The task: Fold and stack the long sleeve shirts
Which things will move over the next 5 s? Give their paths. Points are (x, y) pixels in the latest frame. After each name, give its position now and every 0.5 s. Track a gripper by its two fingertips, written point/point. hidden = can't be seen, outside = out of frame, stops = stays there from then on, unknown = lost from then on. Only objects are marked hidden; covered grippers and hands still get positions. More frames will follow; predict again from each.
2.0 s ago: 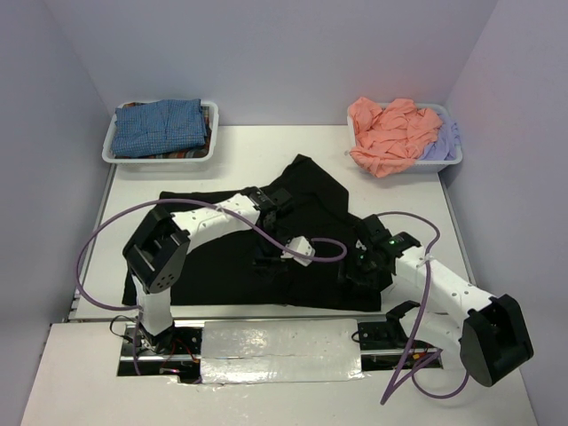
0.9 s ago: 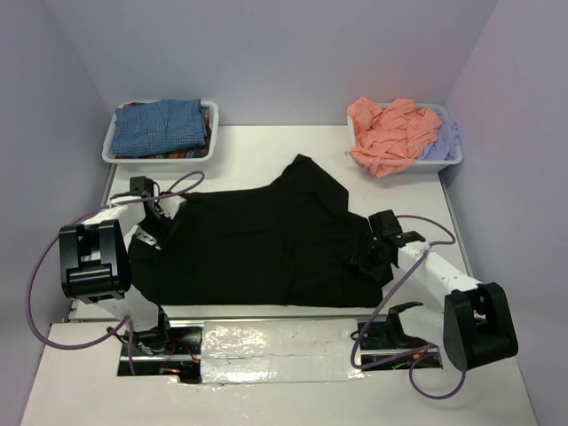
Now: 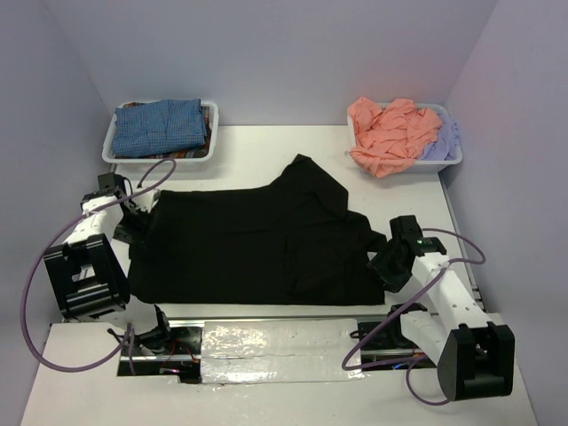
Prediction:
robot's left gripper: (133, 242)/(150, 246) (170, 197)/(184, 203) (165, 217)/(180, 222) (162, 217)/(177, 222) (162, 217)/(177, 223) (162, 219)/(177, 224) (162, 219)/(177, 224) (172, 214)/(185, 219) (244, 235)/(250, 248) (287, 261)/(288, 279) (292, 262)/(295, 279)
robot's right gripper: (369, 274)/(383, 287) (322, 229)/(337, 231) (295, 254)/(301, 252) (294, 261)/(302, 259) (301, 260)/(301, 260) (303, 256)/(303, 256) (298, 252)/(309, 251) (321, 237)/(331, 239) (326, 246)/(336, 247) (330, 245)/(332, 245) (331, 245)/(336, 246)

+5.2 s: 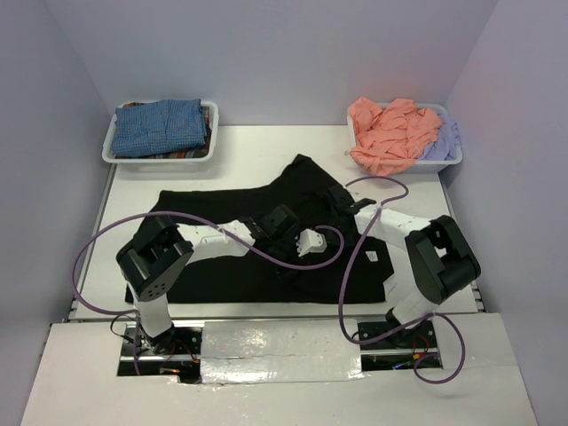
robot's left gripper: (294, 262)/(297, 279) (295, 261)/(298, 278) (303, 247)/(306, 265) (309, 276)/(311, 292) (312, 269)/(315, 287) (264, 197)/(276, 216) (133, 248)/(157, 252) (137, 267)/(153, 271) (134, 269)/(143, 273) (118, 210)/(140, 218) (131, 200)/(152, 203)
robot's right gripper: (334, 245)/(334, 245) (336, 241)/(342, 243) (347, 241)/(347, 241) (342, 283)/(342, 283) (347, 275)/(347, 275) (382, 247)/(394, 260) (388, 271)/(400, 284) (382, 282)/(382, 282) (385, 281)/(385, 281) (376, 171)/(400, 182) (312, 149)/(334, 152)

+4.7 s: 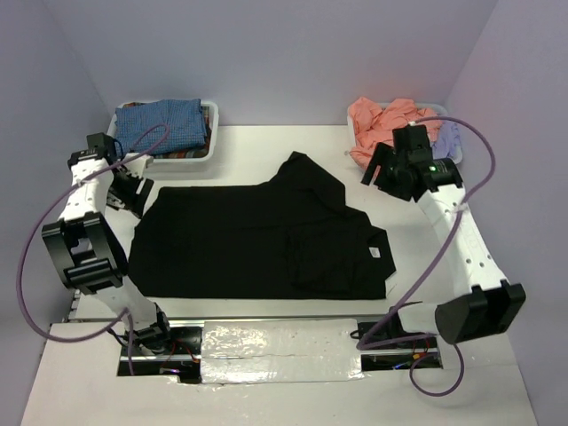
black long sleeve shirt: (264, 238) (264, 238) (264, 238) (264, 238) (264, 238) (263, 240) (263, 246) (264, 256) stops
robot's left gripper: (119, 208)/(141, 215) (135, 195)/(155, 197) (141, 195)/(162, 196) (148, 191)/(167, 190) (168, 195)/(170, 195) (167, 199)/(167, 199) (159, 219)/(159, 219) (152, 226)/(158, 237) (148, 222)/(157, 232) (154, 226)/(163, 232) (160, 229)/(162, 230)
robot's right gripper: (364, 181)/(389, 190) (290, 158)/(309, 161) (298, 166)/(316, 169) (303, 164)/(321, 167) (310, 173)/(310, 173) (308, 160)/(308, 160) (318, 200)/(318, 200) (318, 224)/(318, 224) (307, 243)/(307, 243) stops

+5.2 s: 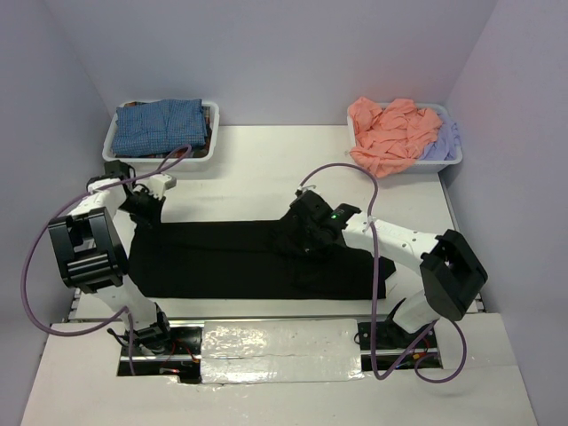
black long sleeve shirt: (264, 256) (263, 250) (261, 241) (261, 242) (263, 249) (264, 255) stops
robot's left gripper: (160, 227)/(160, 227) (156, 206)/(156, 206) (156, 178)/(156, 178) (159, 216)/(159, 216) (154, 233)/(154, 233) (145, 239)/(143, 254) (157, 249)/(153, 269) (157, 262)/(157, 262) (150, 232)/(150, 232) (158, 246)/(158, 255) (166, 220)/(168, 233)
robot's right gripper: (309, 243)/(309, 243) (312, 214)/(312, 214) (316, 165)/(316, 165) (313, 207)/(313, 207) (320, 231)/(320, 231) (313, 242)/(313, 242) (313, 243)/(313, 243) (313, 243)/(313, 243) (310, 228)/(310, 228) (314, 233)/(314, 233) (300, 250)/(318, 243)

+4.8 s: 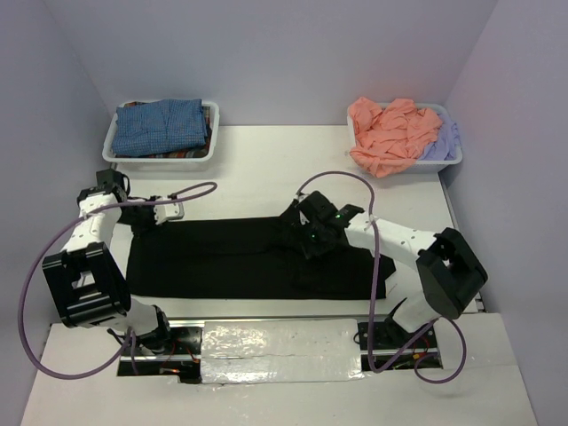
robot's left gripper: (159, 221)/(161, 233) (168, 219)/(171, 232) (170, 220)/(173, 233) (171, 220)/(173, 233) (171, 218)/(173, 231) (176, 203)/(179, 217) (236, 172)/(239, 185) (272, 181)/(285, 186) (287, 196)/(303, 193) (291, 199)/(303, 197) (299, 199)/(299, 199)
robot's right gripper: (304, 255)/(314, 250) (313, 193)/(313, 193) (318, 205)/(332, 204) (319, 208)/(324, 207) (320, 196)/(320, 196) (331, 138)/(331, 138) (325, 182)/(325, 182) (314, 204)/(314, 204) (308, 207)/(308, 207) (299, 207)/(299, 207) (287, 209)/(294, 208)

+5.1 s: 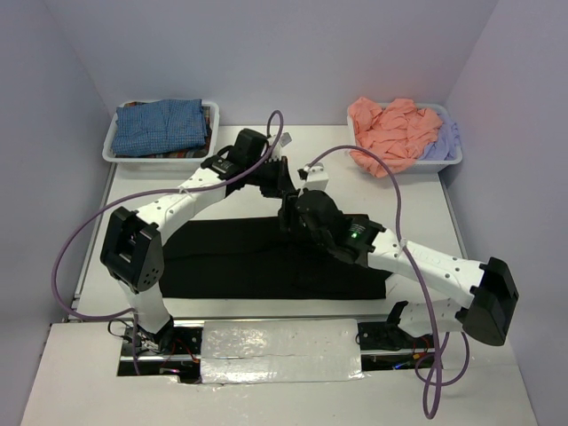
robot's left gripper: (299, 198)/(299, 198) (305, 187)/(305, 187) (319, 186)/(319, 186) (301, 188)/(301, 188) (289, 208)/(289, 208) (291, 228)/(291, 228) (308, 220)/(308, 220) (316, 214)/(316, 214) (299, 232)/(299, 232) (299, 232)/(299, 232) (300, 231)/(294, 239)
robot's right gripper: (279, 212)/(296, 209) (310, 212)/(330, 204) (362, 196)/(384, 199) (352, 202)/(370, 202) (316, 224)/(320, 223) (299, 259)/(300, 259) (322, 233)/(327, 234) (349, 213)/(363, 217) (324, 224)/(334, 207) (299, 237)/(304, 223) (303, 224)/(303, 224)

